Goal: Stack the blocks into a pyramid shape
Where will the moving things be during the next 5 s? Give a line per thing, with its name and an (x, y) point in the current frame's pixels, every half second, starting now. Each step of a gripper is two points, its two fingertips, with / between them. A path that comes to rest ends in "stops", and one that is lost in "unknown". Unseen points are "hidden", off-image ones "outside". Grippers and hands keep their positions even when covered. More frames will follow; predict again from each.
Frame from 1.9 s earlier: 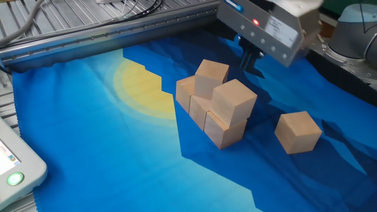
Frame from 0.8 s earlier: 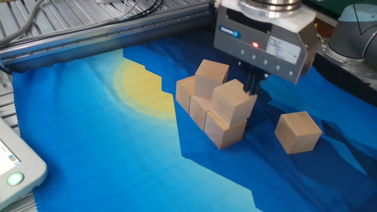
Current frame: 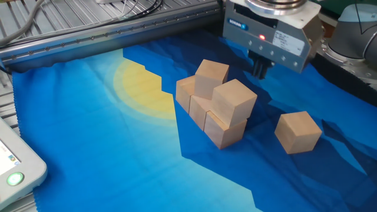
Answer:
gripper: (261, 77)/(257, 75) (253, 57)/(250, 55) (257, 66)/(255, 64) (246, 68)/(244, 66) (234, 74)/(232, 72) (236, 73)/(233, 71) (252, 58)/(250, 56) (237, 55)/(235, 53) (228, 62)/(226, 60) (226, 67)/(224, 65) (229, 68)/(227, 66)

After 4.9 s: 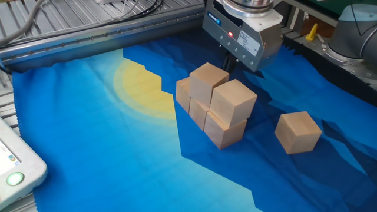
gripper: (228, 68)/(226, 66) (229, 67)/(227, 65) (229, 68)/(226, 66) (227, 70)/(225, 68) (232, 63)/(229, 61) (262, 58)/(259, 57) (279, 77)/(276, 76) (271, 96)/(268, 94) (259, 106)/(256, 103) (251, 105)/(248, 103) (248, 104)/(246, 102)

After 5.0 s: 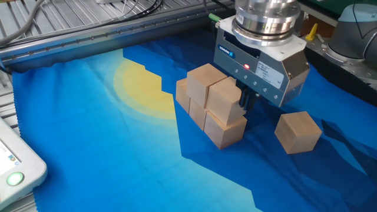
wooden cube: (229, 100) (227, 99) (225, 97) (224, 97) (224, 97) (224, 97) (224, 97) (224, 97) (223, 98) stops
gripper: (248, 104)/(246, 102) (244, 101)/(242, 99) (242, 99)/(239, 97) (243, 99)/(241, 97) (261, 90)/(259, 88) (261, 79)/(259, 78) (257, 81)/(254, 80) (253, 84)/(250, 83) (247, 88)/(245, 86) (245, 90)/(243, 88) (259, 88)/(257, 86)

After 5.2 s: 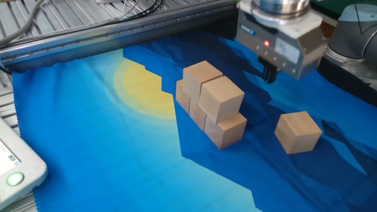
gripper: (270, 80)/(268, 78) (255, 58)/(252, 56) (229, 46)/(227, 44) (219, 46)/(217, 45) (220, 42)/(218, 41) (203, 41)/(201, 39) (170, 50)/(169, 48) (162, 57)/(160, 55) (137, 66)/(136, 64) (155, 81)/(154, 79) (168, 76)/(167, 74)

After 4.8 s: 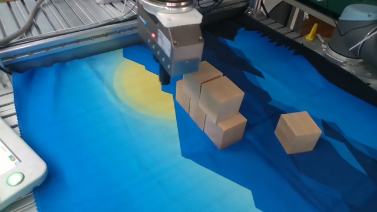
gripper: (164, 81)/(163, 79) (167, 71)/(166, 69) (166, 60)/(164, 57) (178, 56)/(176, 54) (189, 52)/(187, 51) (192, 51)/(190, 49) (194, 56)/(192, 54) (195, 59)/(193, 57) (198, 57)/(196, 56) (201, 58)/(199, 57) (203, 58)/(201, 57)

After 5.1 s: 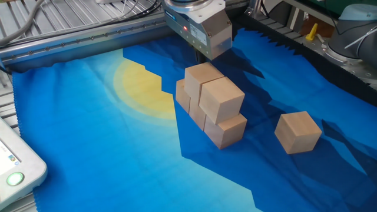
gripper: (203, 58)/(201, 56) (198, 51)/(196, 50) (204, 50)/(201, 48) (230, 70)/(227, 68) (248, 94)/(245, 92) (247, 103)/(245, 101) (244, 100)/(241, 98) (243, 100)/(241, 98) (247, 102)/(244, 100) (232, 91)/(230, 89) (180, 68)/(179, 65)

